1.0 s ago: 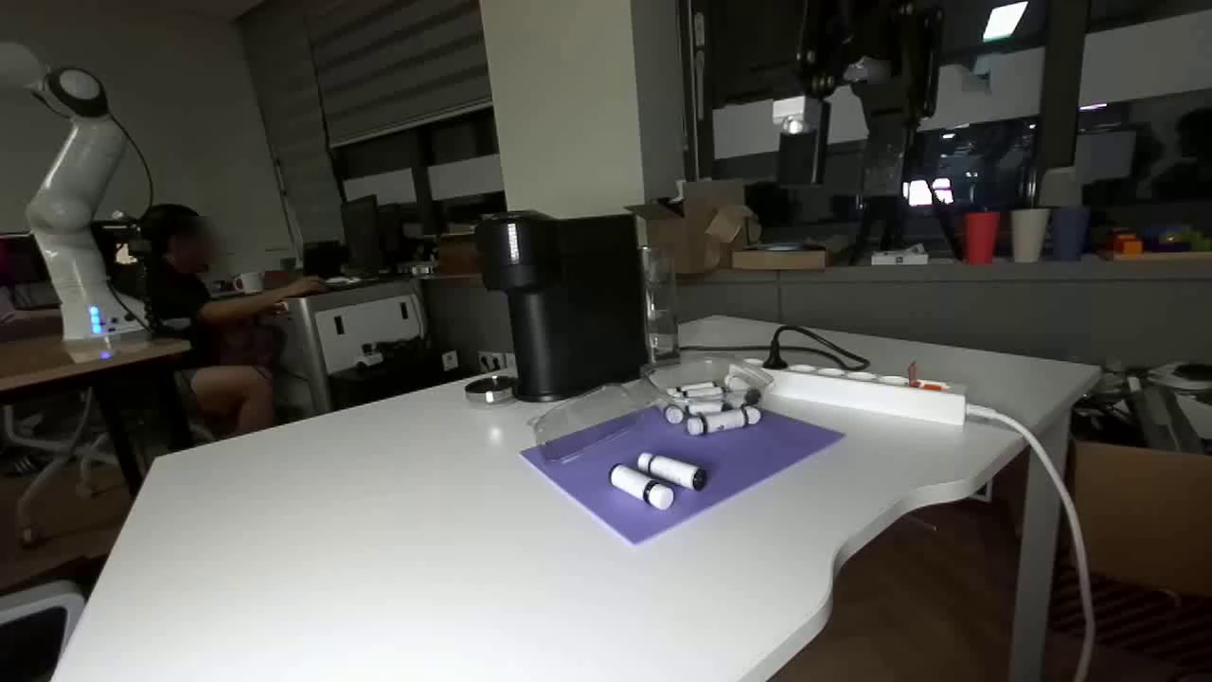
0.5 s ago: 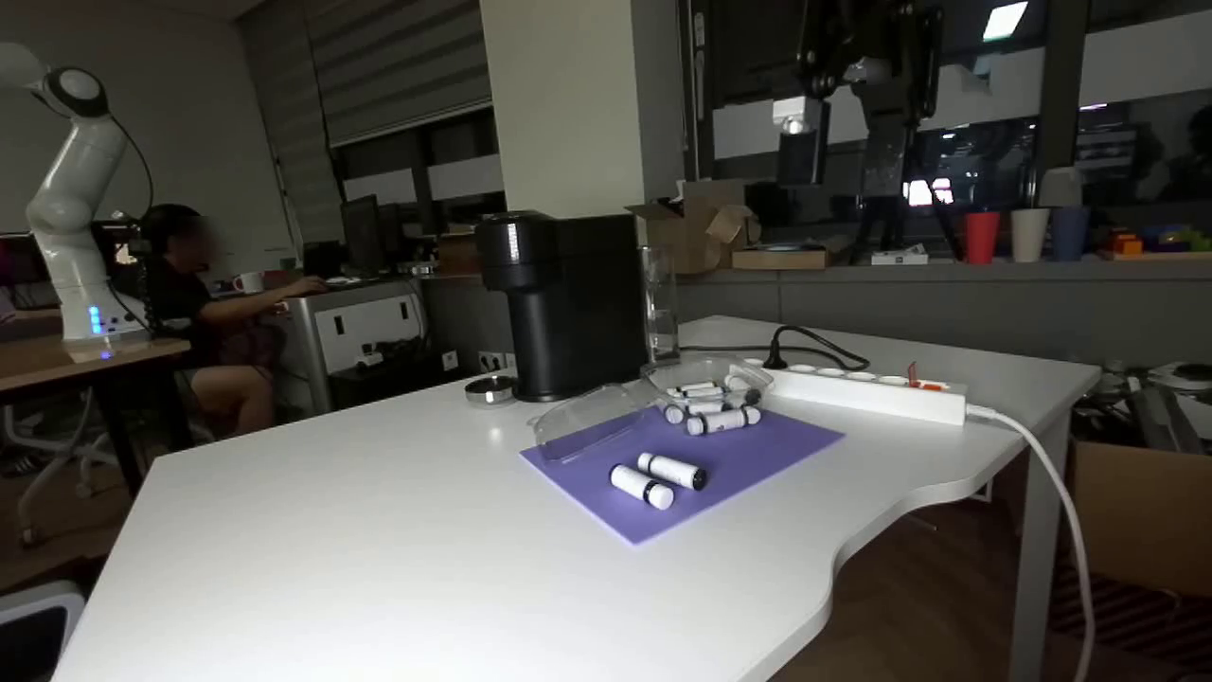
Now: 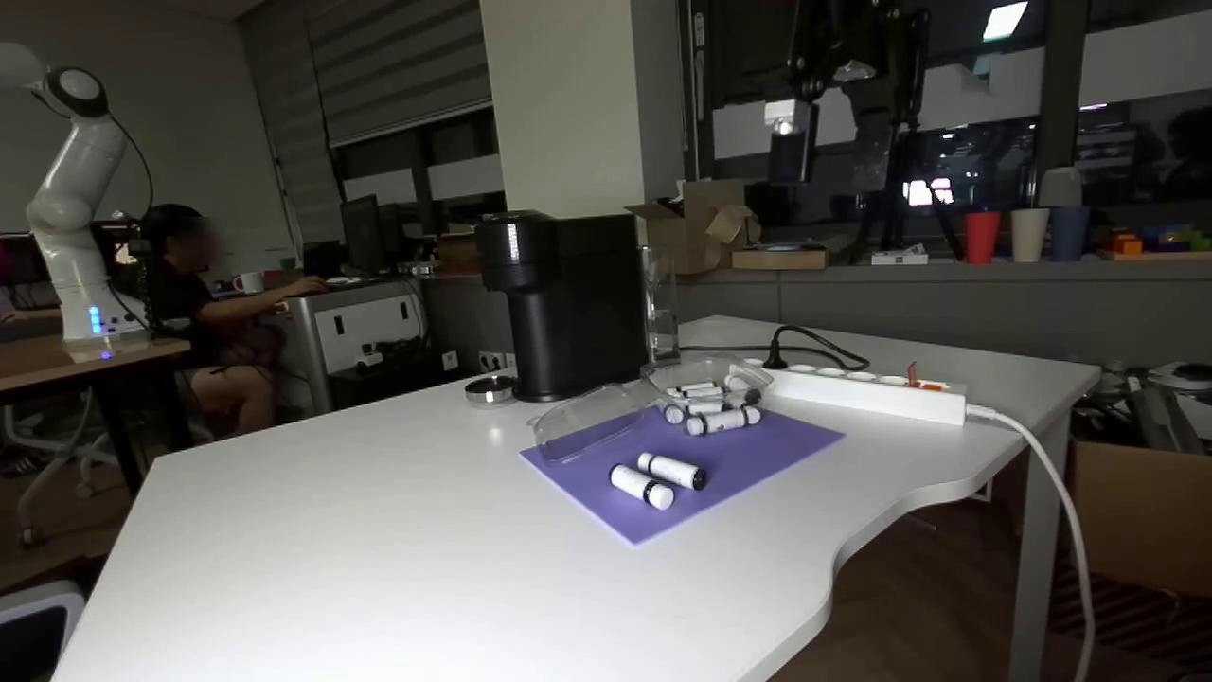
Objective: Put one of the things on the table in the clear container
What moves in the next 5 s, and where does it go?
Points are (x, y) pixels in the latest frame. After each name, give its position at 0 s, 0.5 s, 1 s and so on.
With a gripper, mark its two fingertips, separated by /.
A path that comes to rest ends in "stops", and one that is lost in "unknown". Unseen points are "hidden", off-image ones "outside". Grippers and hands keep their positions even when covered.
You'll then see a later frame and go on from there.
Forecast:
gripper: (861, 185)/(792, 179) (810, 221)/(755, 233) (784, 299)/(740, 319) (783, 292)/(739, 311) (770, 294)/(726, 315) (737, 344)/(696, 372) (709, 390)/(675, 424) (702, 418)/(670, 454) (700, 433)/(669, 469) (697, 448)/(680, 466) (697, 452)/(686, 463)

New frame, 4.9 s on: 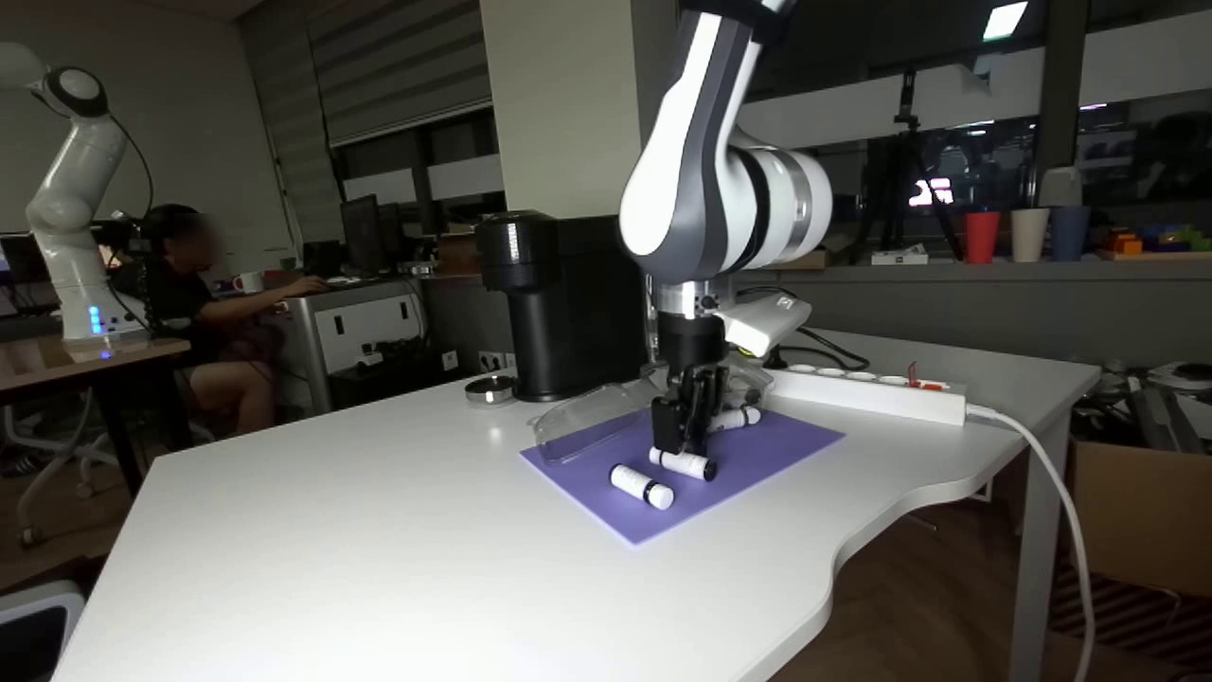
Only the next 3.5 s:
white tube with black cap: (684, 462) (674, 468) (671, 471) (676, 466) (688, 458) (707, 406) (727, 349) (709, 357)
gripper: (696, 454)/(689, 461) (702, 446)/(675, 467) (705, 444)/(666, 472) (703, 458)/(673, 481) (691, 456)/(680, 464) (711, 418)/(699, 422) (730, 355)/(718, 357) (713, 362)/(700, 364)

